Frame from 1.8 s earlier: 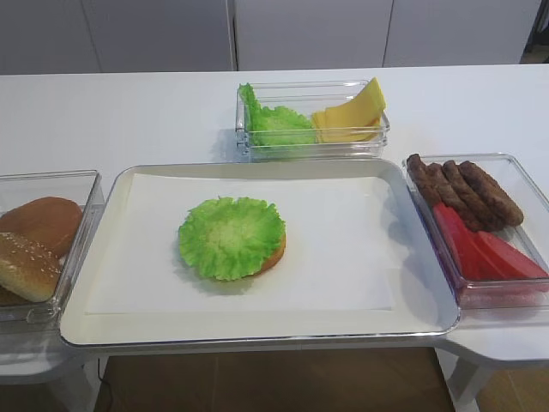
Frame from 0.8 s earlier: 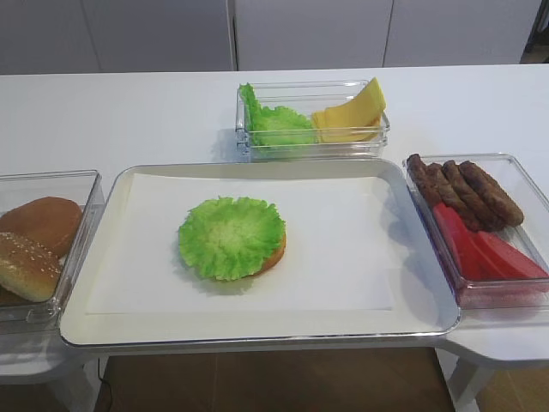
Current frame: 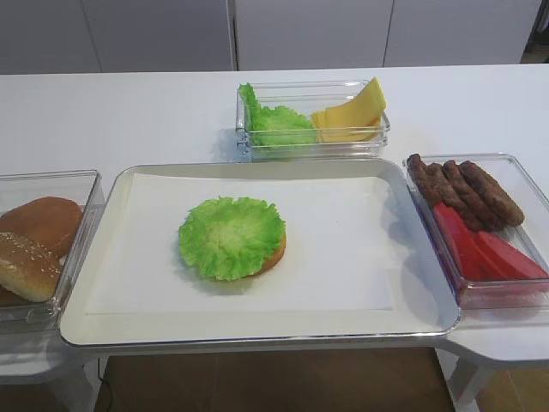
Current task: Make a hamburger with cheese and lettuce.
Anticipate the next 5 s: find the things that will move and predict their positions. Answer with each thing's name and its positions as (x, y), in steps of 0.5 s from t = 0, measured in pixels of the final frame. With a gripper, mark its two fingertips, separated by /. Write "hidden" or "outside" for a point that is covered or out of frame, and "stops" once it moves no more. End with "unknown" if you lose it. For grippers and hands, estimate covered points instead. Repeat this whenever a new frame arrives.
red tomato slice: (454, 242) (454, 242) (454, 242) (454, 242) (455, 242) (458, 242) (459, 242) (462, 243) stops
robot's right gripper: outside outside outside (521, 154)/outside (451, 219)/(492, 211) (430, 225)/(458, 216) (436, 220)/(463, 211) (430, 227)/(456, 218) (433, 224)/(458, 215) (435, 223)/(453, 215) (439, 220)/(450, 215)

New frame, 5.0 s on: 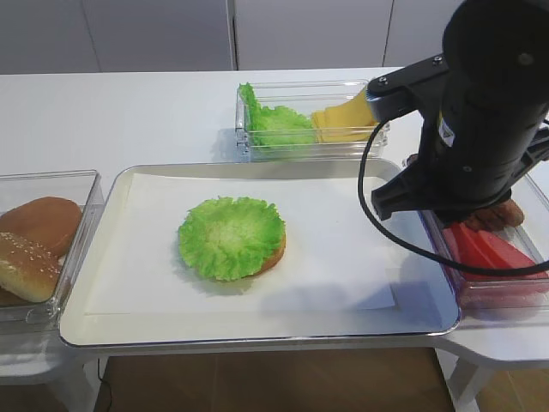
red tomato slice: (466, 241) (467, 239) (467, 218) (466, 192) (465, 167) (430, 143) (330, 155) (286, 178) (269, 185) (268, 193) (267, 200)
robot's right gripper: (439, 220)/(450, 215) (442, 218)/(448, 215) (447, 203)/(453, 201) (460, 178)/(466, 176) (468, 130)/(475, 129) (437, 104)/(444, 103) (333, 123)/(339, 121) (272, 150)/(278, 147) (257, 157)/(262, 154) (253, 155)/(258, 152) (251, 165)/(256, 161)

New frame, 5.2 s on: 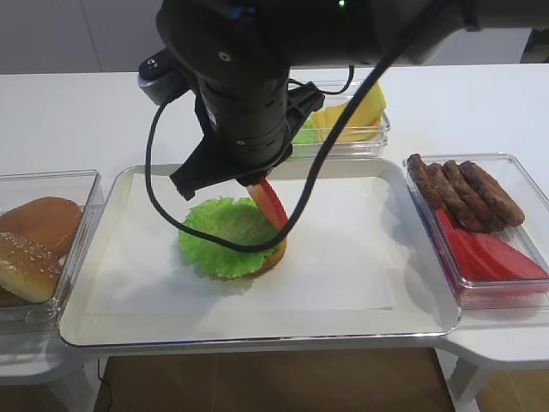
red tomato slice: (267, 203) (266, 204) (266, 206) (263, 210) (257, 214) (241, 231) (238, 235) stops
robot's right gripper: (251, 175)/(256, 172) (250, 176)/(256, 171) (244, 182)/(257, 173) (237, 190)/(258, 176) (232, 198)/(254, 184) (220, 202)/(253, 184) (218, 206)/(253, 187) (329, 128)/(365, 120) (500, 106)/(540, 106) outside outside

